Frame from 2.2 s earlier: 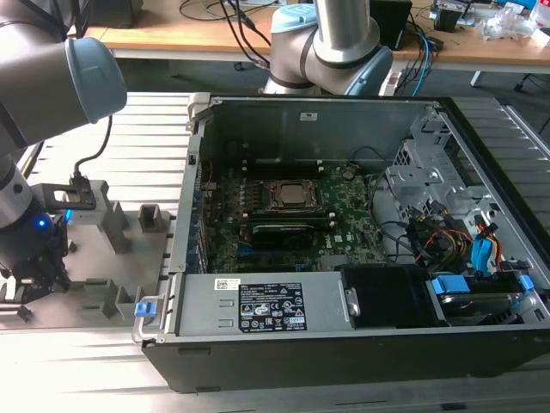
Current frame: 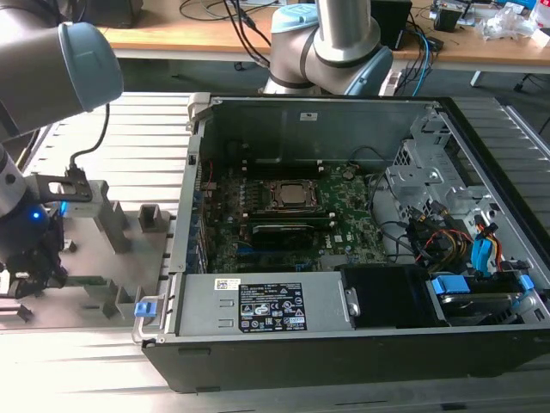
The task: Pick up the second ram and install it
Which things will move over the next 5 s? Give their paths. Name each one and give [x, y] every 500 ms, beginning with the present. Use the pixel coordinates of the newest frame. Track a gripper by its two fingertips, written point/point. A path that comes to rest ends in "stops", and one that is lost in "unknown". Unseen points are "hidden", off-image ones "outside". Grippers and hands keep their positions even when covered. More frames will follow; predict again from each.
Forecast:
green RAM stick: [55, 281] [52, 278] [50, 274] [46, 270] [43, 265] [40, 261] [38, 256] [34, 252] [30, 246] [25, 240] [21, 235]
black robot gripper: [54, 286]/[58, 279] [52, 283]/[56, 275] [49, 280]/[53, 272] [45, 275]/[49, 267] [40, 271]/[46, 262] [36, 267]/[42, 258] [32, 262]/[38, 254] [28, 258]/[34, 249] [23, 252]/[29, 244] [18, 246]/[24, 238] [13, 241]/[19, 232]

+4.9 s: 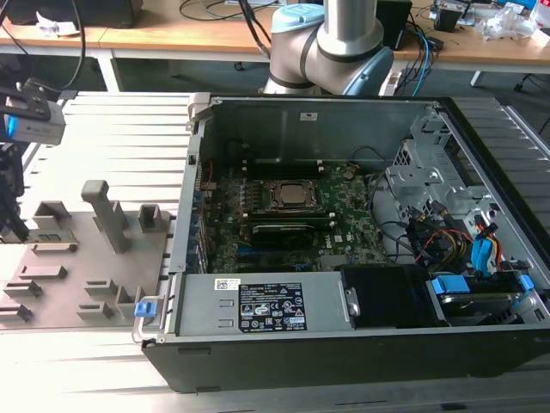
green RAM stick: [22, 236] [17, 230] [12, 224] [8, 218] [5, 212] [2, 206] [1, 194] [0, 181] [0, 169] [0, 158] [0, 149]
black robot gripper: [14, 242]/[20, 233] [9, 236]/[15, 228] [4, 231]/[10, 222] [1, 224]/[6, 216] [0, 218]/[3, 210] [0, 212]/[1, 205] outside outside outside outside outside

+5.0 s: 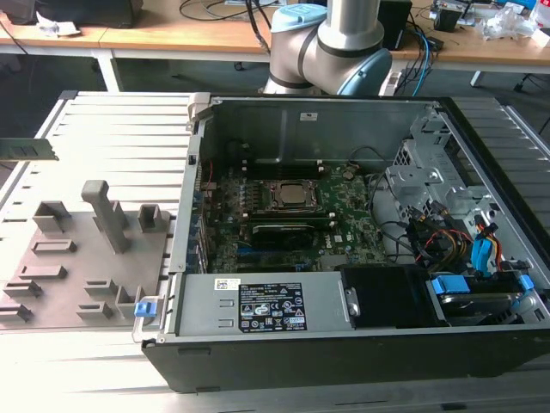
green RAM stick: [0, 149] [0, 149] [10, 149] [26, 149] [54, 149] [82, 149] [109, 149] [128, 149] [147, 149] [165, 149] [192, 149]
black robot gripper: outside outside outside [23, 154]/[28, 146] [53, 154]/[58, 146] [83, 154]/[87, 146] [112, 154]/[115, 146] [130, 154]/[133, 146] [148, 154]/[151, 146] [167, 154]/[169, 146] [193, 154]/[195, 146]

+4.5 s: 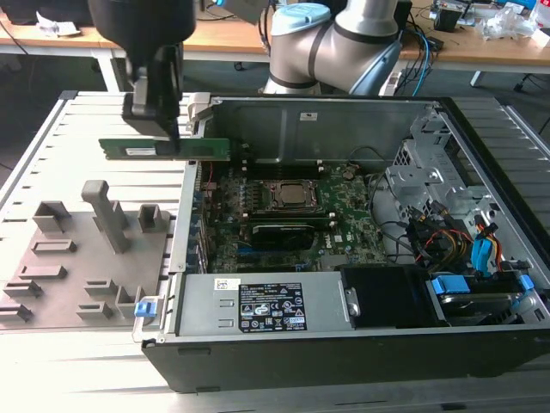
green RAM stick: [165, 149] [192, 149] [217, 149] [234, 149] [258, 149] [266, 148] [273, 147] [281, 146] [292, 146] [303, 145] [314, 144]
black robot gripper: [167, 154]/[169, 146] [193, 154]/[195, 146] [218, 154]/[219, 146] [237, 154]/[238, 146] [262, 154]/[263, 146] [270, 153]/[270, 146] [277, 153]/[277, 145] [285, 152]/[285, 144] [296, 151]/[296, 144] [307, 151]/[307, 143] [318, 150]/[318, 143]

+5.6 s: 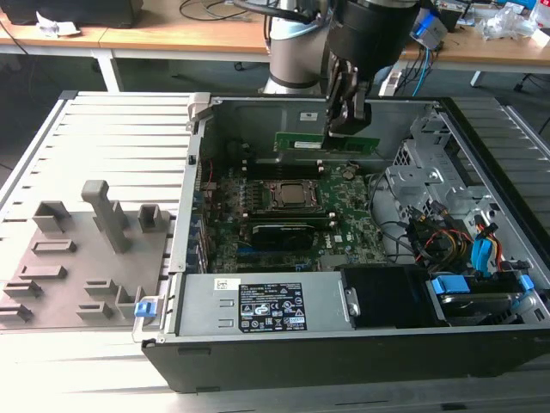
green RAM stick: [327, 144] [336, 144] [342, 145] [346, 145] [346, 145] [344, 149] [338, 157] [336, 161] [335, 165] [335, 168] [334, 170]
black robot gripper: [331, 149]/[331, 142] [341, 149]/[341, 142] [347, 149]/[347, 143] [352, 151]/[352, 144] [352, 151]/[352, 144] [349, 154]/[349, 147] [343, 161]/[343, 154] [341, 165]/[341, 159] [341, 169]/[341, 162] [340, 172]/[340, 165] [339, 174]/[339, 167]

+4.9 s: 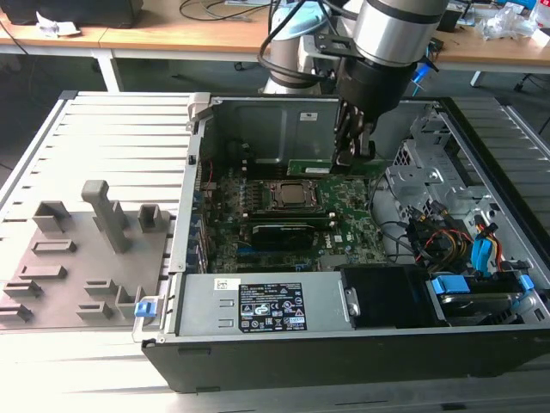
green RAM stick: [334, 169] [334, 172] [333, 174] [333, 176] [323, 175] [316, 175] [311, 176] [306, 177] [302, 178] stops
black robot gripper: [339, 174]/[339, 167] [339, 176]/[339, 169] [338, 178]/[338, 171] [337, 180]/[337, 173] [328, 179]/[328, 172] [321, 179]/[321, 172] [316, 180]/[316, 173] [311, 181]/[311, 174] [307, 182]/[307, 175] stops

